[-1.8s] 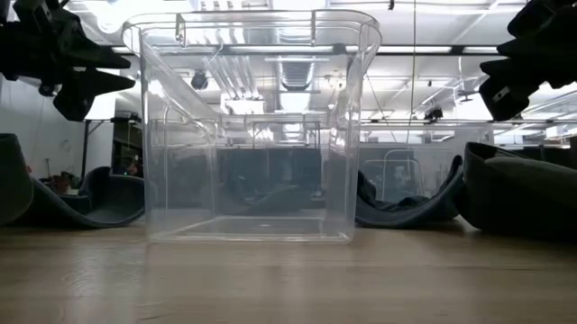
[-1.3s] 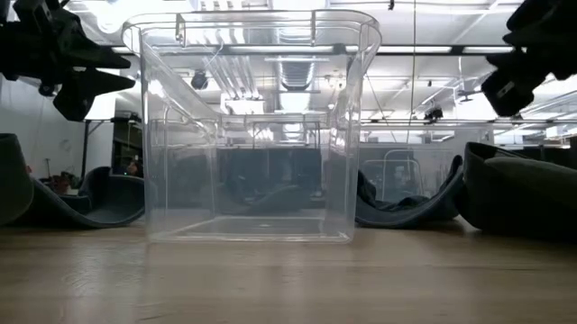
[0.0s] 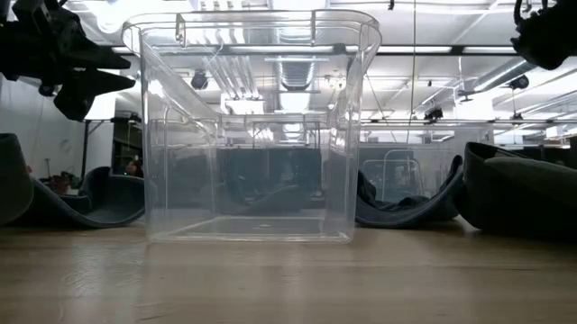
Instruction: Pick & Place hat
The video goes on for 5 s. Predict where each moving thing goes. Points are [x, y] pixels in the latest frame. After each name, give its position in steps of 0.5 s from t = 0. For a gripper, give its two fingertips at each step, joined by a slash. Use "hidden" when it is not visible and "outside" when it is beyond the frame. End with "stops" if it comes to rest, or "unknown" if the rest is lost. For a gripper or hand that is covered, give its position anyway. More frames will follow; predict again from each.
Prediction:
dark green baseball cap: [532, 191] [532, 191] [533, 190] [529, 194] [523, 202] hidden hidden hidden hidden hidden hidden

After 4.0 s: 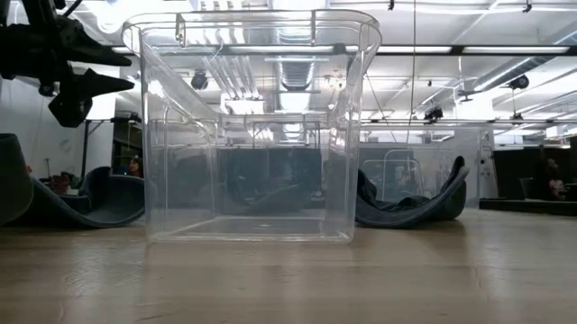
dark green baseball cap: hidden hidden hidden hidden [269, 25] [263, 63] [270, 77] [269, 88] [266, 95] [272, 134] [270, 173]
robot's right gripper: outside outside outside outside outside/[337, 2] [302, 44]/[304, 47] [321, 46]/[323, 48] [324, 65]/[327, 67] [322, 68]/[326, 70] [311, 57]/[331, 72] [306, 20]/[326, 38]

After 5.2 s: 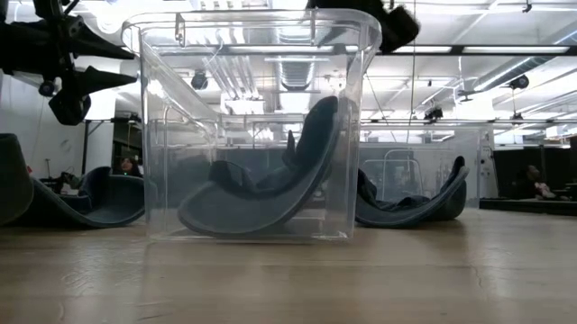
dark green baseball cap: [9, 178] [9, 178] [9, 178] [9, 178] [9, 178] [9, 178] [9, 178] [9, 178] [14, 187] [19, 195] [23, 200]
robot's left gripper: [135, 83]/[135, 63] [132, 31]/[126, 6] [138, 12]/outside outside outside outside outside outside outside outside outside
robot's right gripper: [303, 28]/[318, 43] outside outside [441, 3]/[438, 14] outside [458, 3]/[453, 13] [461, 3]/[456, 14] outside/[460, 4] outside stops

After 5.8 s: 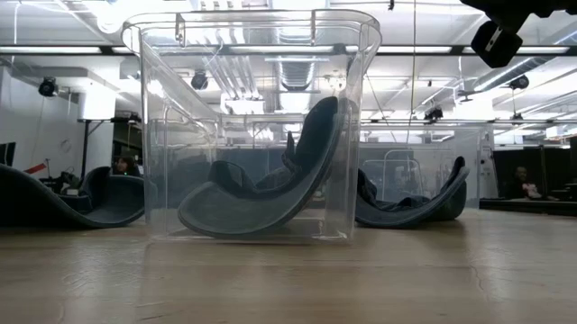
dark green baseball cap: [267, 182] [267, 182] [267, 182] [267, 182] [267, 182] [267, 182] [267, 182] [267, 182] [267, 182] [262, 183] [251, 186]
dark green baseball cap: hidden hidden hidden hidden hidden hidden [285, 17] [255, 84] [252, 101] [247, 116] [237, 133]
clear plastic bin: [252, 127] [252, 127] [252, 127] [252, 127] [252, 127] [252, 127] [252, 127] [252, 127] [253, 127] [247, 125] [234, 125]
robot's left gripper: outside outside outside outside outside outside outside [199, 63]/[199, 63] [200, 64]/[207, 58] [189, 77]/[197, 70] [184, 53]/[196, 42]

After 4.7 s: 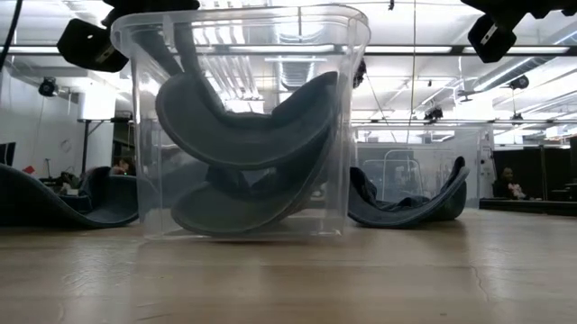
dark green baseball cap: [259, 184] [246, 187] stops
dark green baseball cap: [243, 125] [233, 139] stops
clear plastic bin: [243, 124] [228, 126] stops
robot's left gripper: [184, 79]/[195, 70] [205, 16]/[216, 4] [198, 95]/[209, 86] [231, 91]/[243, 81] [128, 24]/[139, 19] [34, 88]/[53, 85] [15, 133]/[37, 129] outside/[6, 114] outside [18, 115]/[43, 111] [123, 16]/[137, 11]

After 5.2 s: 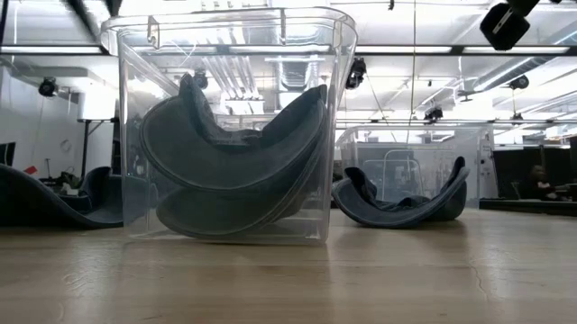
robot's left gripper: [101, 46]/[117, 43] [37, 137]/[59, 138] outside/[16, 140] [44, 121]/[59, 123] [109, 137]/[122, 135] [98, 154]/[113, 153] [113, 173]/[127, 171] [110, 166]/[123, 165] [105, 189]/[119, 188] [125, 173]/[139, 171] [129, 179]/[143, 177]

